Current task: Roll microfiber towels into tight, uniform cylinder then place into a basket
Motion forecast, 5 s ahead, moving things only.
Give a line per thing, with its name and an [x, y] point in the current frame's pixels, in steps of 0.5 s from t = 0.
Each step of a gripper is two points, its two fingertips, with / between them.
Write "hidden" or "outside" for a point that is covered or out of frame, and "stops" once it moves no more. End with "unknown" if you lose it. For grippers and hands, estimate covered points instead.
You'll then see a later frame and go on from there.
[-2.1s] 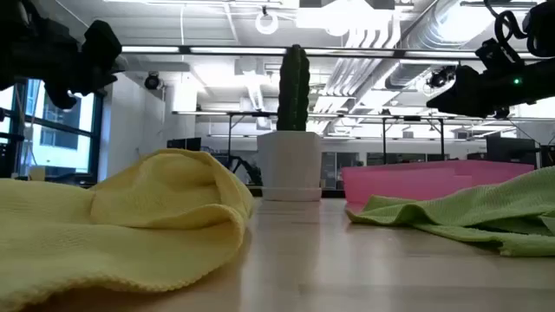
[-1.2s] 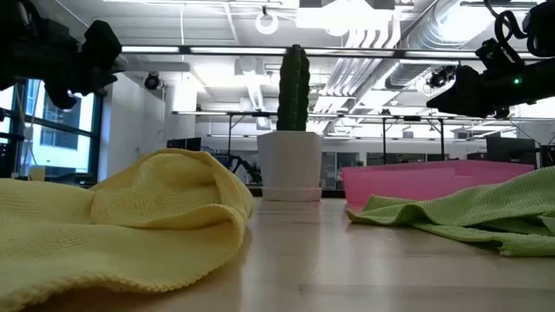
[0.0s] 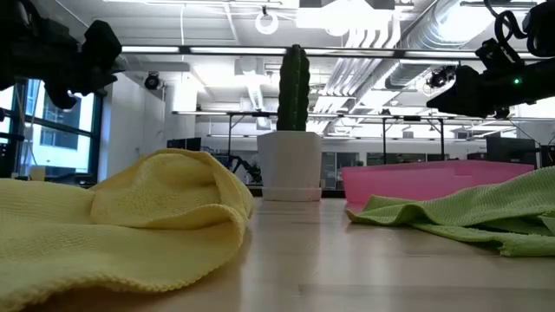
robot's right gripper: [427, 106]/[438, 110] [427, 106]/[438, 110] [427, 106]/[438, 110] [427, 106]/[438, 110] [427, 106]/[438, 110] [427, 106]/[438, 110] [427, 105]/[438, 110] [427, 106]/[438, 110] [427, 100]/[437, 107] [426, 99]/[437, 108] [427, 80]/[436, 95]

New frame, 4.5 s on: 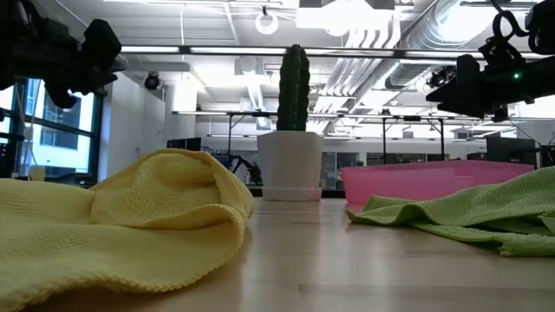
green microfiber towel: [481, 215] [481, 215] [481, 215] [481, 215] [481, 215] [481, 215] [481, 215] [481, 215] [469, 212] [456, 209] [443, 205]
robot's left gripper: [124, 70]/[132, 62] [123, 61]/[130, 52] [131, 17]/[135, 7] [177, 15]/[180, 6] [225, 26]/[225, 15] [246, 14]/outside [261, 29]/[256, 12] [253, 17]/outside outside outside [222, 41]/[202, 15]
robot's right gripper: [426, 99]/[437, 108] [427, 80]/[436, 95] [433, 46]/[439, 62] [444, 15]/[446, 32] [397, 20]/[400, 35] [348, 20]/[347, 38] [356, 41]/[352, 71] [479, 105]/[469, 156] [498, 211]/[484, 234] [325, 131]/[328, 147] [455, 148]/[431, 149]

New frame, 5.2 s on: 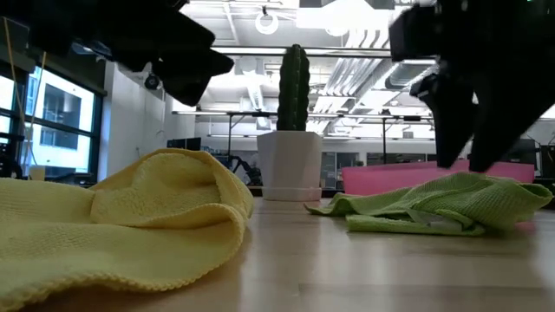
green microfiber towel: [443, 205] [364, 207] [281, 202] stops
yellow microfiber towel: [119, 224] [119, 224] [123, 213] [113, 207] [111, 196] [105, 194] [100, 193] [95, 192] stops
robot's left gripper: [234, 48]/[218, 23] outside [166, 108]/[137, 84] [116, 202]/[105, 203] [111, 192]/[118, 198] [80, 179]/[90, 187] [90, 162]/[99, 171] [173, 144]/[172, 151] [226, 150]/[218, 157] [228, 186]/[223, 197] [238, 174]/[237, 175]
robot's right gripper: [473, 178]/[443, 172] [388, 238]/[371, 217] [280, 155]/[285, 147] [294, 94]/[299, 99] [303, 90]/[308, 98] [305, 92]/[310, 99] [305, 91]/[311, 99] [314, 91]/[329, 110] [358, 92]/[368, 111] [353, 91]/[364, 108] [347, 91]/[359, 106]

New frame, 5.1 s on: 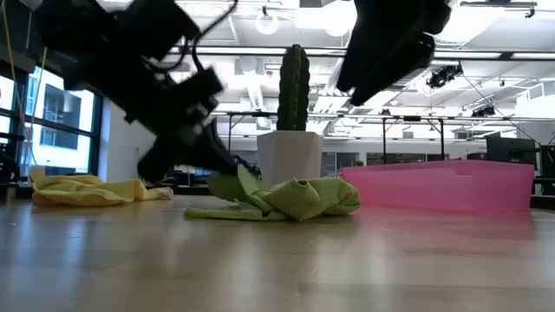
green microfiber towel: [281, 198] [265, 158] [248, 136] [271, 122] [238, 150] [237, 147] [239, 142] [249, 135] [252, 135] [241, 146] [239, 148]
robot's left gripper: [242, 159]/[241, 160] [248, 64]/[248, 64] [260, 27]/[260, 27] [249, 14]/[249, 14] [247, 28]/[247, 28] [251, 16]/[251, 16] [252, 17]/[252, 17] outside [243, 3]/[243, 3] [231, 23]/[231, 23] [231, 23]/[231, 23]
robot's right gripper: [339, 88]/[352, 102] [263, 18]/[285, 35] [249, 84]/[273, 87] [305, 83]/[323, 76] [261, 46]/[283, 57] [255, 54]/[279, 63] [242, 30]/[269, 47] [277, 77]/[300, 78] [276, 95]/[295, 92] [309, 126]/[326, 125] [314, 182]/[329, 176]

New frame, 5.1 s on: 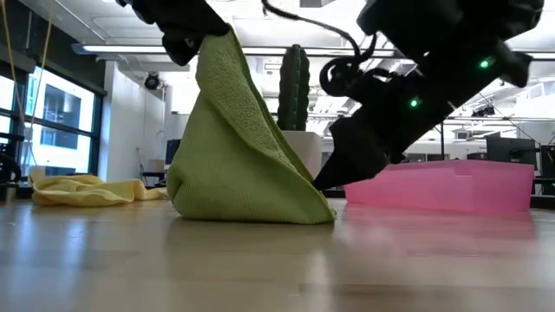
green microfiber towel: [239, 148] [239, 148] [240, 149] [243, 145] [250, 107] [244, 104] [257, 106] [259, 139] [250, 174] [254, 179] [256, 183]
robot's left gripper: [231, 23]/[231, 23] [231, 23]/[231, 23] [232, 25]/[232, 25] [218, 51]/[218, 51] [216, 16]/[216, 16] outside [214, 17]/[214, 17] [187, 79]/[187, 79] [142, 119]/[142, 119] [192, 119]/[192, 119] [210, 141]/[209, 142]
robot's right gripper: [314, 185]/[328, 177] [299, 198]/[311, 195] [303, 201]/[303, 201] [317, 121]/[317, 121] [317, 40]/[317, 40] [326, 25]/[326, 25] [338, 36]/[338, 36] [360, 106]/[360, 106] [390, 140]/[390, 140] [352, 151]/[352, 151] [345, 160]/[345, 160]

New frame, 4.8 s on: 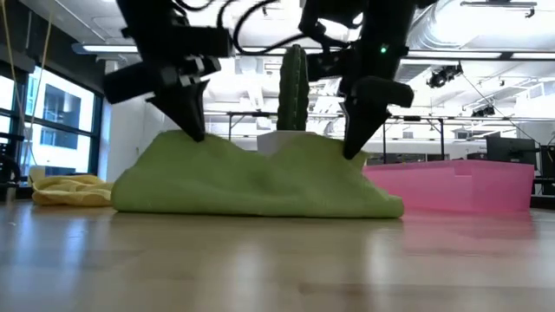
green microfiber towel: [256, 181] [256, 187] [256, 191] [249, 198] [248, 200] [254, 204] [255, 205] [254, 204] [252, 204] stops
robot's left gripper: [206, 131]/[205, 131] [214, 145]/[214, 145] [212, 150]/[212, 150] [212, 169]/[212, 169] [208, 168]/[208, 169] [208, 163]/[206, 168] [201, 132]/[199, 136] [188, 102]/[184, 104] [187, 81]/[181, 82] [185, 82]/[179, 83] [171, 85]/[164, 86]
robot's right gripper: [347, 158]/[347, 158] [345, 164]/[345, 164] [342, 173]/[342, 173] [356, 174]/[355, 172] [346, 186]/[346, 185] [345, 189]/[346, 188] [350, 199]/[353, 197] [347, 211]/[348, 207] [315, 182]/[320, 181] [254, 158]/[263, 160] [257, 204]/[267, 205]

